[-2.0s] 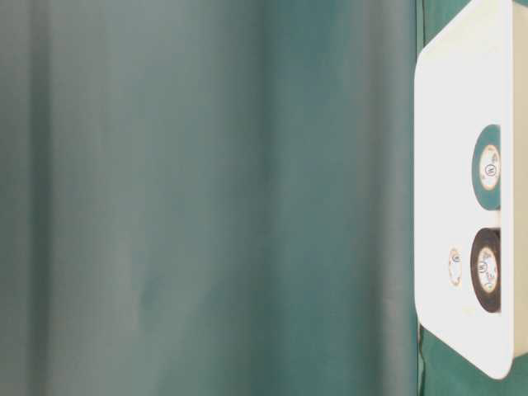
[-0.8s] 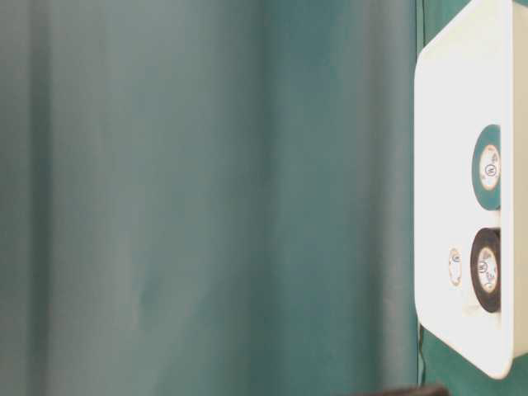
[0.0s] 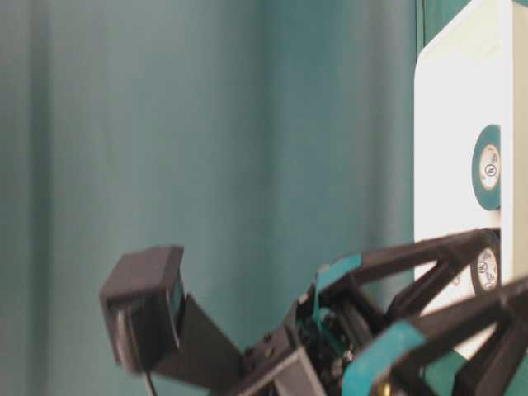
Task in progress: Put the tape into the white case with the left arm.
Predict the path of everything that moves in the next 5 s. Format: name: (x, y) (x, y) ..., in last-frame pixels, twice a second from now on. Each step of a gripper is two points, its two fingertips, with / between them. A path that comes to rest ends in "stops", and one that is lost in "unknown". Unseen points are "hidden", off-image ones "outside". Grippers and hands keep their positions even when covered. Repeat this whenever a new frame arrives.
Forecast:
red tape roll: hidden hidden hidden hidden (513, 162) (497, 135) (470, 94) (458, 66) (487, 79) (497, 83) (497, 83)
green tape roll: (494, 167) (494, 167) (494, 167) (494, 167) (494, 167) (494, 167) (494, 167) (494, 169) (494, 177) stops
robot's left gripper: (468, 232)/outside outside outside outside outside (420, 138)/(434, 139) (415, 77)/(428, 74) (419, 61)/(432, 57) (405, 65)/(450, 48) (374, 86)/(416, 72) (331, 189)/(362, 196)

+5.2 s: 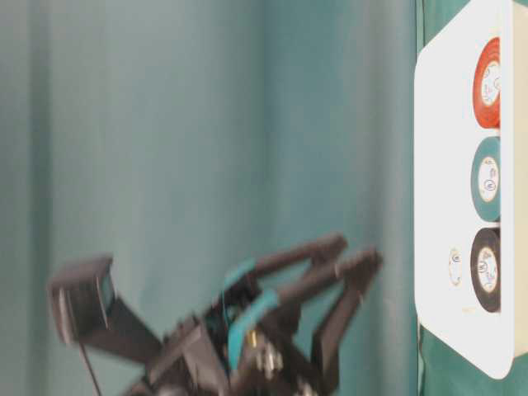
robot's left gripper: (330, 231)/(363, 248) (342, 360)/outside outside outside outside outside (519, 394)/outside outside outside outside outside

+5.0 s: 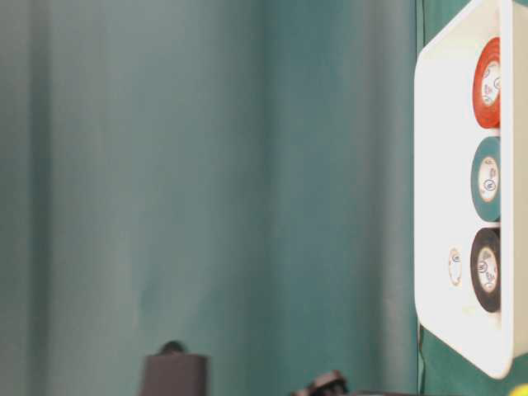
yellow tape roll: (526, 394) (494, 341) (462, 221) (434, 136) (435, 103) (463, 103) (469, 103) stops
robot's left gripper: outside (455, 331)/(470, 346) (419, 205)/(431, 209) (395, 119)/(406, 118) (388, 102)/(398, 98) (382, 101)/(422, 87) (381, 138)/(419, 130) (361, 219)/(397, 228) (370, 309)/(412, 343) (374, 393)/outside outside

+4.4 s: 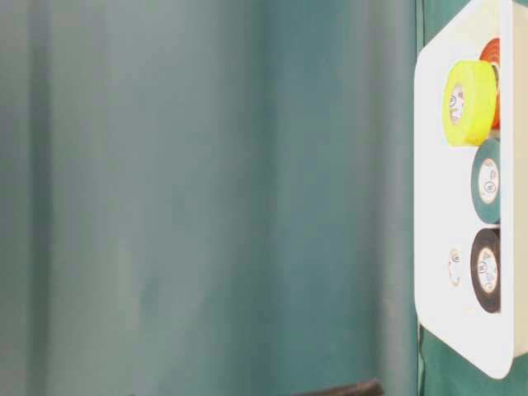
robot's left gripper: (372, 383)/outside outside outside outside outside outside outside outside outside outside outside

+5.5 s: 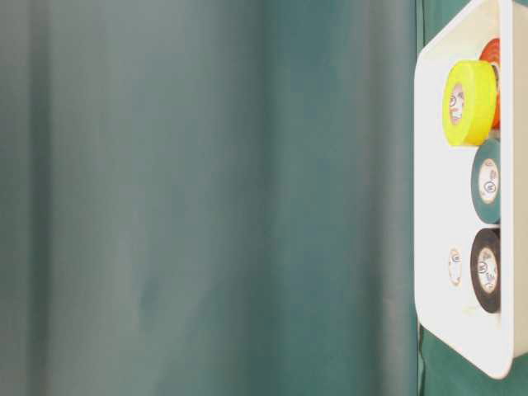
blue tape roll: hidden (444, 310) (449, 275) (456, 231) (461, 196) stops
robot's left gripper: outside (414, 315)/(426, 324) (396, 225)/(406, 225) (398, 194)/(407, 192) (385, 198)/(421, 187) (378, 225)/(414, 222) (381, 277)/(417, 291) (391, 360)/outside outside outside outside

